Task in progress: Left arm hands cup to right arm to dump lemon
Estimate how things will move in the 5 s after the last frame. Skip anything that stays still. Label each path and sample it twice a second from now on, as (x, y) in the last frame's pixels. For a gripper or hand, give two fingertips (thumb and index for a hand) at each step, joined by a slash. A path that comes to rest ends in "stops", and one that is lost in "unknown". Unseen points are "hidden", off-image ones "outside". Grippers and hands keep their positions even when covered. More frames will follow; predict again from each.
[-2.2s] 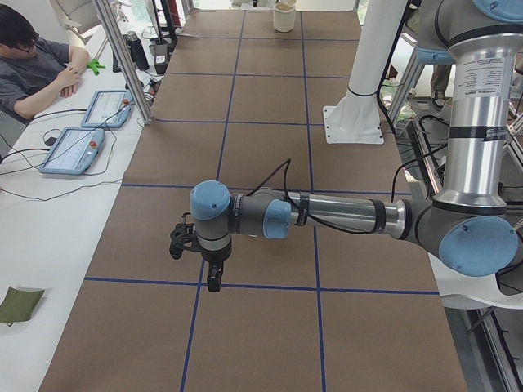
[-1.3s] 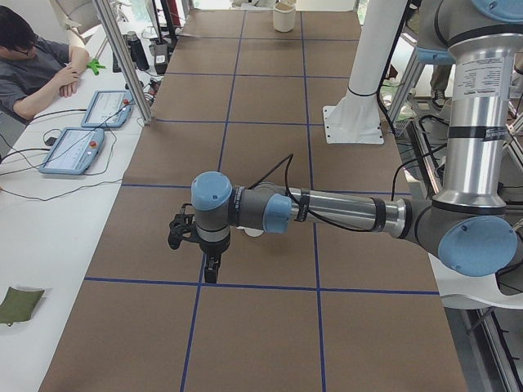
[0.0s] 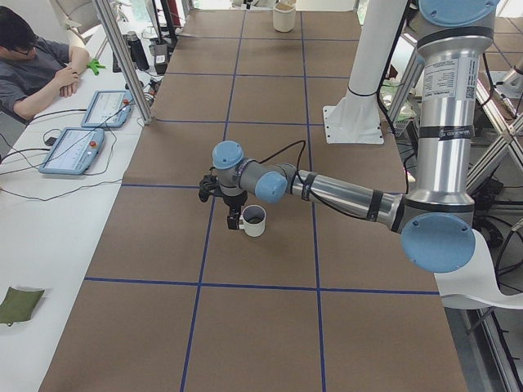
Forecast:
white mug: (253, 221) (251, 221) (250, 221) (249, 221) (237, 183) (224, 142) (216, 117) (215, 104) (216, 96) (219, 89) (224, 84)
robot's left gripper: (236, 228)/(241, 206) (243, 231)/(249, 210) (245, 235)/(250, 218) (246, 223)/(247, 221) (241, 187)/(242, 186) (222, 141)/(222, 141) (221, 115)/(220, 115) (215, 99)/(214, 99) (218, 94)/(218, 93) (223, 88)/(223, 88) (227, 82)/(227, 82)
robot's right gripper: (249, 10)/(246, 5) (248, 12)/(244, 8) (248, 12)/(243, 8) (247, 11)/(242, 8) (243, 10)/(237, 6) (236, 16)/(228, 12) (226, 32)/(218, 26) (235, 61)/(226, 51) (244, 75)/(234, 62) (246, 82)/(237, 68) (246, 83)/(237, 69)

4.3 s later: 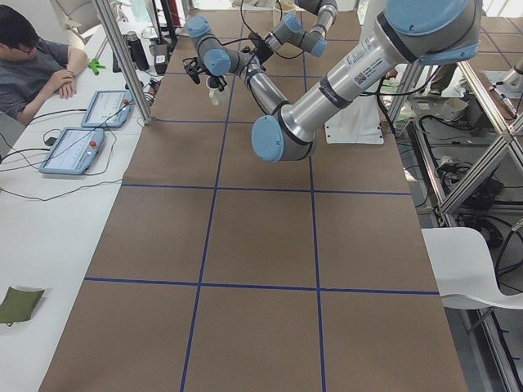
white mug: (217, 91) (222, 86) (228, 81) (231, 78) (232, 78) (233, 78) (234, 78) (236, 77) (238, 76) stops
robot's left gripper: (222, 91)/(221, 90) (226, 84)/(225, 83) (231, 79)/(231, 78) (234, 76)/(234, 75) (235, 75)/(235, 75) (237, 74)/(236, 73) (237, 76)/(237, 76) (238, 75)/(238, 75) (242, 73)/(241, 72) (244, 72)/(243, 72) (248, 73)/(243, 64)

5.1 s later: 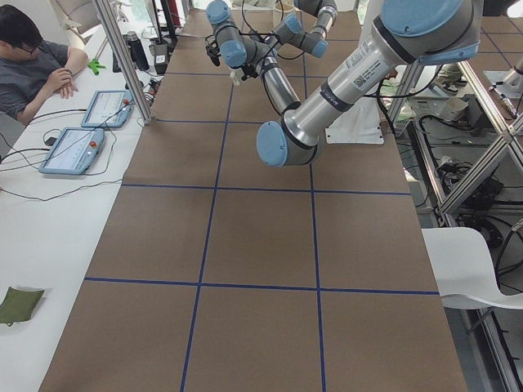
white mug: (239, 73) (241, 55) (243, 39) (244, 32) hidden hidden hidden hidden (284, 3) hidden hidden
robot's left gripper: (247, 74)/(240, 60) (232, 80)/(224, 63) (227, 88)/(219, 71) (225, 90)/(218, 73) (222, 93)/(216, 76) (222, 95)/(217, 77) (221, 99)/(216, 82) stops
robot's right gripper: (242, 79)/(235, 67) (238, 70)/(233, 59) (240, 53)/(237, 45) (254, 36)/(251, 32) (263, 16)/(261, 15) (274, 1)/(273, 1) outside outside/(288, 2) outside/(286, 5) outside/(285, 3) outside

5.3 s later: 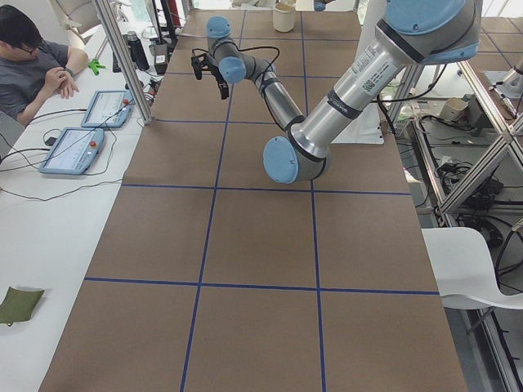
human hand on the left: (61, 69)/(66, 76) (40, 56)/(41, 58) (18, 44)/(15, 39) (7, 38)/(2, 31) (5, 39)/(2, 32) stops

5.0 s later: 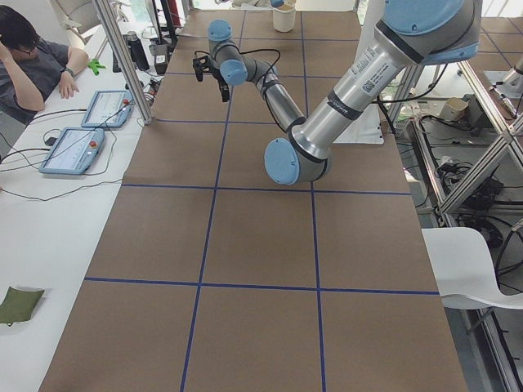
robot's left gripper: (224, 101)/(221, 84) (224, 100)/(221, 83) (224, 96)/(220, 78) (218, 89)/(214, 70) (218, 81)/(212, 60) (222, 83)/(215, 62) (224, 78)/(218, 57) (231, 75)/(226, 56) (233, 75)/(229, 59) stops
robot's right gripper: outside (210, 19)/(206, 5) (206, 42)/(202, 27) (214, 54)/(210, 38) (223, 64)/(220, 47) (223, 66)/(220, 49) (225, 70)/(222, 52) stops

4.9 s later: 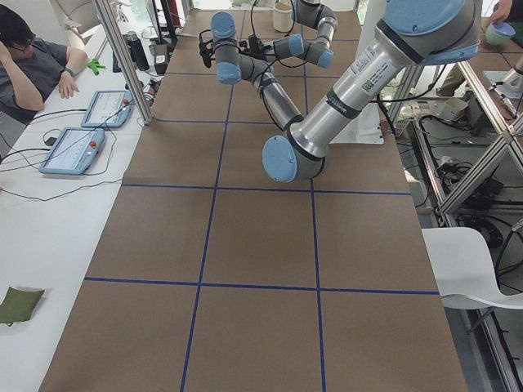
human hand on the left: (4, 44)/(1, 37) (4, 43)/(2, 35) (5, 41)/(3, 34) (10, 43)/(8, 36) (16, 47)/(14, 39) (44, 51)/(49, 46) (64, 64)/(70, 64) (69, 70)/(75, 72) stops
robot's left gripper: (234, 72)/(230, 61) (234, 72)/(231, 63) (234, 72)/(232, 65) (233, 69)/(233, 67) (232, 67)/(232, 66) (231, 67)/(231, 66) (228, 67)/(228, 66) (226, 67)/(225, 66) (218, 63)/(218, 62) (197, 65)/(196, 64) (177, 83)/(177, 82)

